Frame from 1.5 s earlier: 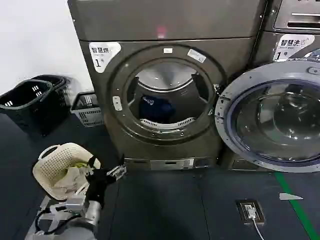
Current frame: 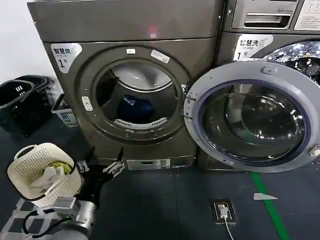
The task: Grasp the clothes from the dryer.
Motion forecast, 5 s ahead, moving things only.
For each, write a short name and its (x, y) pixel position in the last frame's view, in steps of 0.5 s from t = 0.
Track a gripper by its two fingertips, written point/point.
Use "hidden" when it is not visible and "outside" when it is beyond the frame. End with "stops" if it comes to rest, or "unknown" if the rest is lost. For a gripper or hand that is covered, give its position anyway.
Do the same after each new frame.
dark blue garment: (136, 109) (130, 109) (129, 110) (127, 115) (127, 120) (127, 126) (127, 132) (126, 138) (126, 143) stops
black two-finger gripper: (94, 146)/(122, 148) (94, 146)/(123, 147) (95, 145)/(124, 145) (94, 142)/(123, 143) (90, 141)/(120, 141) (87, 141)/(117, 142) (86, 141)/(116, 142) (87, 141)/(116, 142) (87, 141)/(116, 142) (92, 135)/(118, 136) (100, 133)/(123, 134)

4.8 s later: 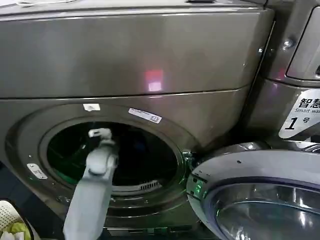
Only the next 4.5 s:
black two-finger gripper: (97, 131)/(121, 132) (105, 136)/(127, 137) (111, 141)/(132, 142) (108, 148)/(129, 149) (113, 149)/(125, 150) (121, 146)/(126, 147) (125, 137)/(129, 137) (122, 134)/(125, 134) (117, 136)/(121, 136) (115, 137)/(118, 137)

